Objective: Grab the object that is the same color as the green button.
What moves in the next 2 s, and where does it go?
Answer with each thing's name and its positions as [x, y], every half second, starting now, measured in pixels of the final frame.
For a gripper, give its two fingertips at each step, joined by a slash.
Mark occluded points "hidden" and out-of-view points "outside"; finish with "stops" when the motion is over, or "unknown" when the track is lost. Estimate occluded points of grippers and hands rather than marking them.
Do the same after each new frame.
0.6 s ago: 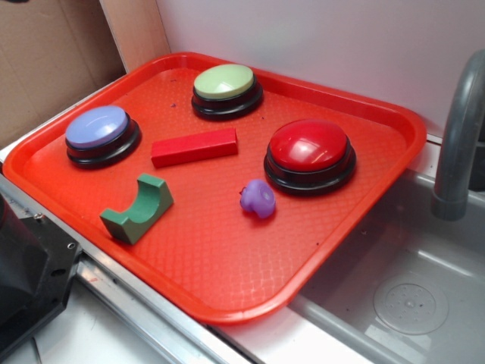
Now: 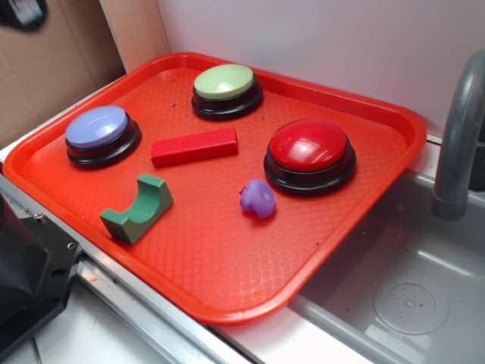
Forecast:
robot's right gripper: [7, 49]/[50, 62] [75, 154]/[121, 173] [112, 205]/[156, 227] [100, 224]/[145, 246] [105, 229]/[140, 246]

